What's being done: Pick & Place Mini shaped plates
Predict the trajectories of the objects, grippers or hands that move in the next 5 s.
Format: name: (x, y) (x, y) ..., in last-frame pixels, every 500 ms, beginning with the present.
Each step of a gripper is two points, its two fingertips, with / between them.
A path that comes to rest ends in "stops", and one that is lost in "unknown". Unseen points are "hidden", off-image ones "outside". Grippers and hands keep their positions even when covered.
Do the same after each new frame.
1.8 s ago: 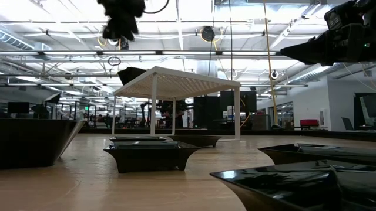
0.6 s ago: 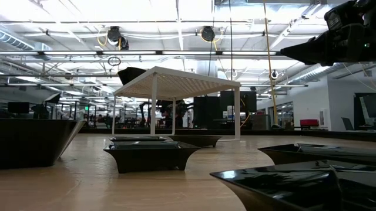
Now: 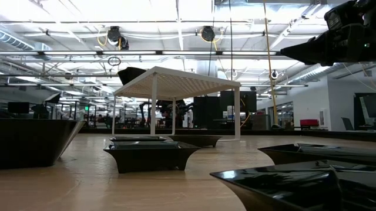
black square bowl: hidden hidden hidden (25, 43) (82, 35) (122, 47) (139, 54) (137, 44) (133, 58) (133, 69) (132, 73)
robot's left gripper: outside outside outside outside (94, 39)/(94, 39) (123, 40)/(123, 40) (135, 60)/(135, 60) (132, 48)/(133, 48) (131, 65)/(131, 65) (131, 70)/(131, 70) (138, 61)/(139, 60)

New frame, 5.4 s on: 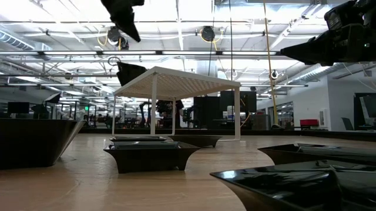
black square bowl: (28, 142) (28, 142) (28, 142) (28, 142) (28, 142) (28, 142) (28, 142) (41, 122) (75, 73) (102, 29) (113, 35)
robot's left gripper: (140, 42)/(140, 41) (129, 57)/(129, 57) (130, 69)/(130, 69) (137, 27)/(137, 25) (85, 64)/(82, 61) (27, 110)/(15, 111) (37, 125)/(25, 127) (33, 135)/(24, 136) (41, 127)/(40, 127) (91, 25)/(91, 25) (104, 30)/(104, 30)

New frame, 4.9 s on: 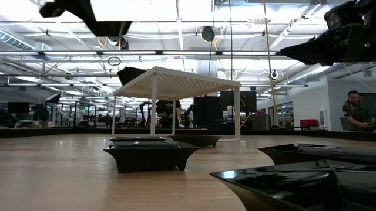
black square bowl: (109, 29) (130, 62) (131, 65) (132, 68) (133, 72) (133, 73) stops
robot's left gripper: (98, 27)/(98, 27) (118, 58)/(118, 58) (125, 65)/(125, 65) (125, 65)/(128, 63) (130, 43)/(135, 39) (119, 66)/(124, 64) (121, 75)/(125, 73) (126, 54)/(131, 51) (111, 40)/(111, 34) (94, 31)/(90, 23) (90, 44)/(87, 38)

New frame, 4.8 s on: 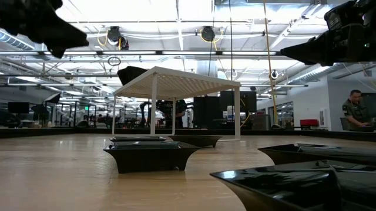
shallow black mini plate: (196, 141) (196, 141) (196, 141) (196, 141) (196, 141) (199, 125) (205, 98) (207, 79) (204, 70) (206, 77) (206, 77)
robot's right gripper: (285, 57)/(283, 58) (285, 42)/(283, 45) (268, 16)/(264, 26) (218, 89)/(227, 100) (209, 127)/(217, 134) (212, 135)/(217, 138) (211, 127)/(211, 127) (211, 43)/(211, 43) (209, 61)/(209, 61) (210, 68)/(211, 70) (205, 59)/(210, 64)

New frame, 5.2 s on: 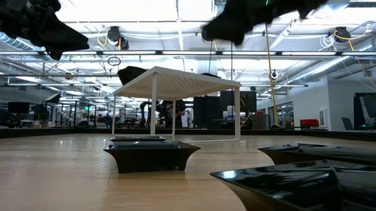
shallow black mini plate: (322, 156) (322, 156) (322, 156) (322, 156) (321, 157) (324, 157) (284, 80) (211, 13) (205, 57) (209, 74) (210, 76)
robot's right gripper: (203, 34)/(206, 42) outside (313, 63)/(309, 70) (338, 127)/(332, 130) (337, 139)/(332, 141) (328, 139)/(328, 139) (294, 76)/(294, 76) (218, 7)/(218, 7) (212, 44)/(212, 44) (216, 65)/(216, 65) (210, 49)/(213, 53)

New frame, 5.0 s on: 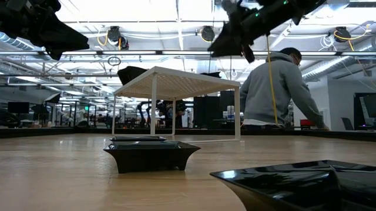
robot's right gripper: (210, 49)/(213, 53) (223, 52)/(228, 54) (224, 74)/(228, 74) (216, 72)/(220, 73) (208, 21)/(210, 24) (284, 3)/(252, 26) (367, 79)/(302, 102) (329, 112)/(278, 128) (300, 96)/(266, 101) (242, 44)/(241, 44) outside

